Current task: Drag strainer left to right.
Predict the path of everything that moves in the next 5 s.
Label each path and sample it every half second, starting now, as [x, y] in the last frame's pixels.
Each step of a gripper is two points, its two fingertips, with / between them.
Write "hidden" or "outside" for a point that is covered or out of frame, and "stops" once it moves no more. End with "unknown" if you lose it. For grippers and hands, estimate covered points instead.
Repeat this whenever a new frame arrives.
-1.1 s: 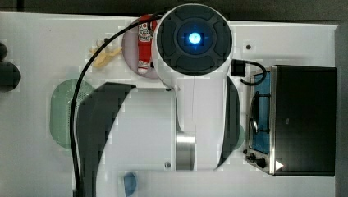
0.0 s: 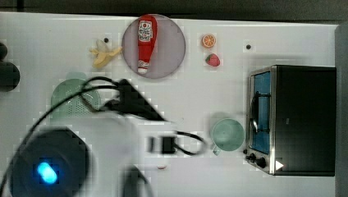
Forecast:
green oval strainer: [76, 114] [76, 114] [76, 114] [76, 114] [80, 114] [89, 115] [102, 115] [130, 118] [153, 118] [174, 119] [182, 119]
gripper: [150, 143]/[124, 114] [84, 140]/[68, 115] [67, 142]/[59, 118] [87, 134]/[86, 111] [101, 129]/[101, 107] [109, 129]/[109, 107] [118, 122]/[120, 100] [147, 129]/[149, 107] [169, 127]/[170, 106] [189, 127]/[190, 106] [202, 129]/[201, 108]

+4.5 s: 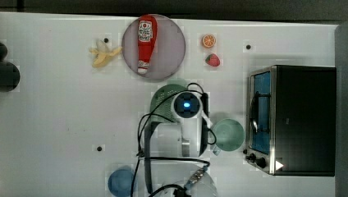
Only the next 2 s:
green oval strainer: [174, 119] [181, 119] [187, 119] stops
gripper: [188, 128]/[189, 106] [202, 129]/[201, 108] [200, 128]/[187, 107] [205, 123]/[185, 95] [208, 151]/[181, 115]

